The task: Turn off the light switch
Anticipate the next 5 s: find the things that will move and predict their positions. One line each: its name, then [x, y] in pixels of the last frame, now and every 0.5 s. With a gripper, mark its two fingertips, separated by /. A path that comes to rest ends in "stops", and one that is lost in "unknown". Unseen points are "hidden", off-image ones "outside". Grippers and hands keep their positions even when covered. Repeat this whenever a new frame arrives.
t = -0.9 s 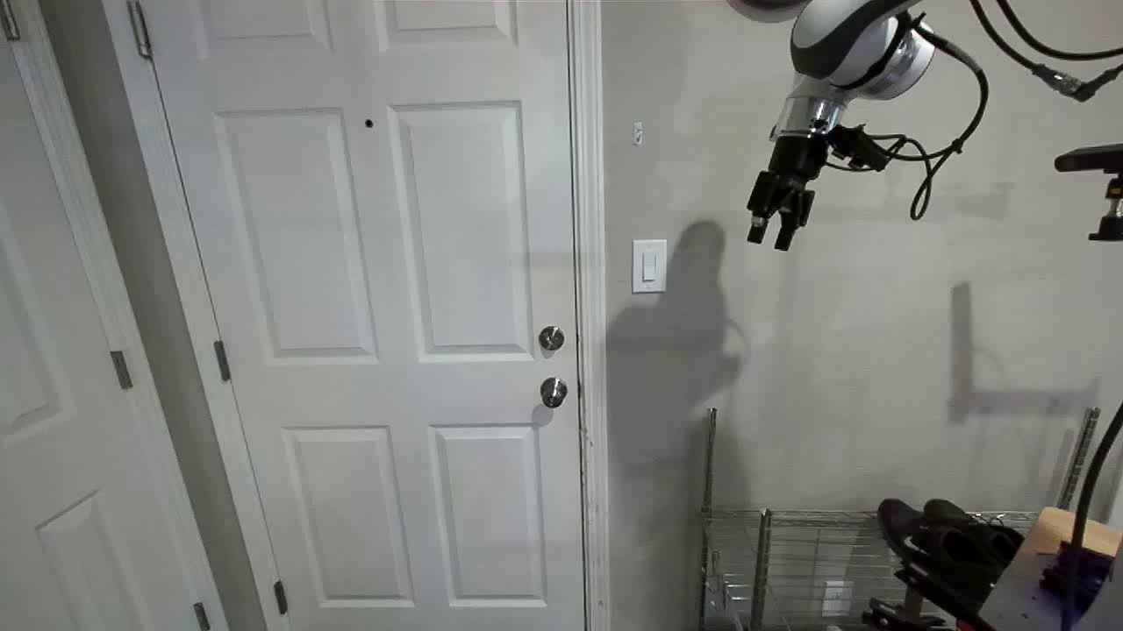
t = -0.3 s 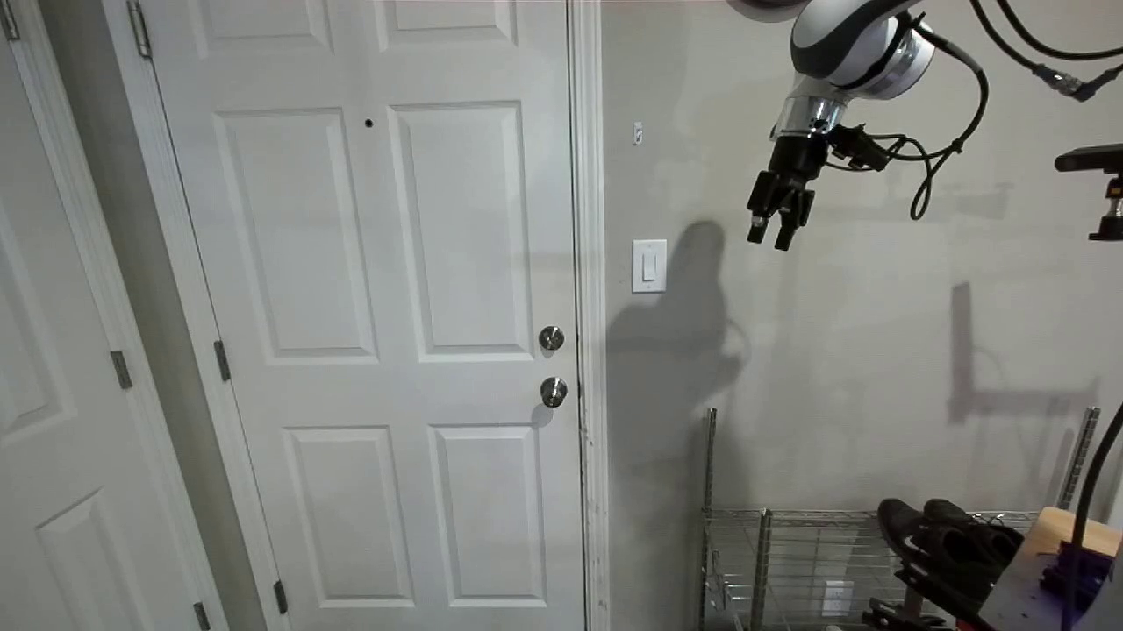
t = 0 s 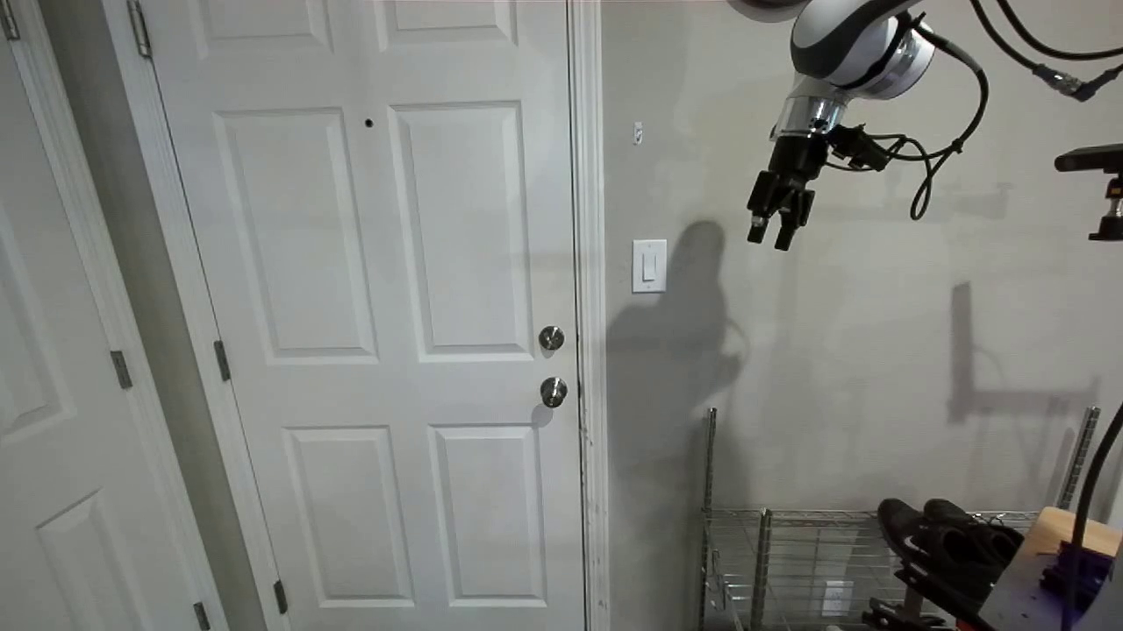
gripper: [781, 250]/[755, 244] [781, 250]/[755, 244] [753, 268]/[738, 266] [717, 283]/[714, 283] [696, 282]/[695, 283] [686, 278]/[684, 278] [677, 275]/[675, 276] [678, 272]/[676, 272] [669, 264]/[667, 265] [661, 265]/[659, 265] [657, 263]/[655, 263]

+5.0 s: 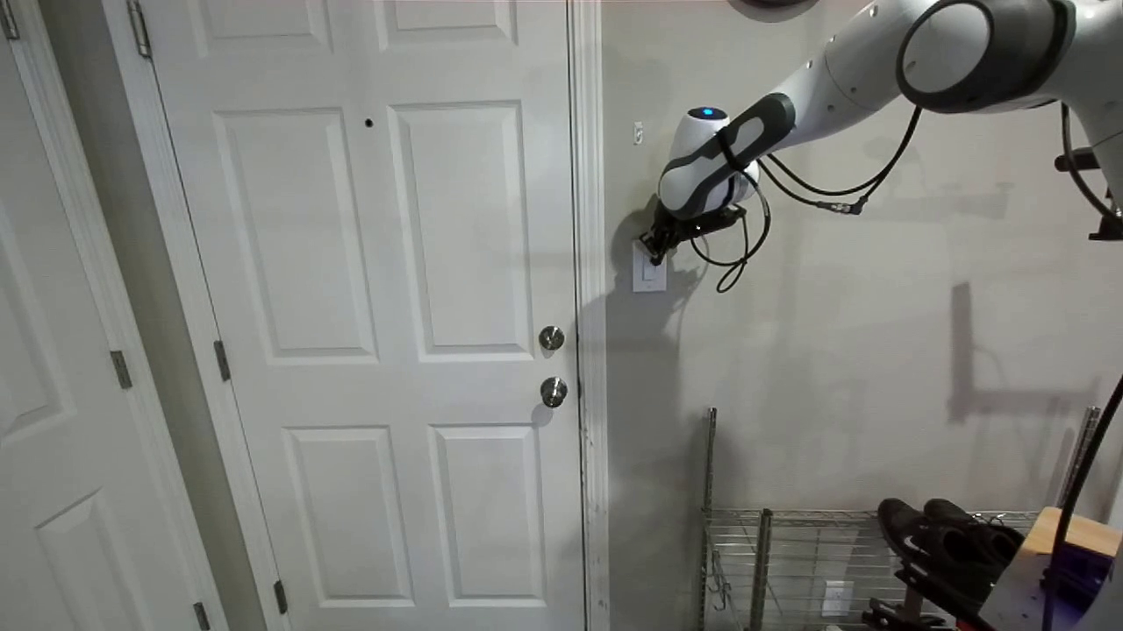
gripper: [657, 263]/[655, 263] [646, 269]/[645, 269] [647, 280]/[645, 280] [656, 282]/[654, 282] [660, 277]/[658, 278] [658, 276]/[656, 276] [638, 280]/[637, 280] [638, 287]/[637, 288] [654, 284]/[653, 284] stops

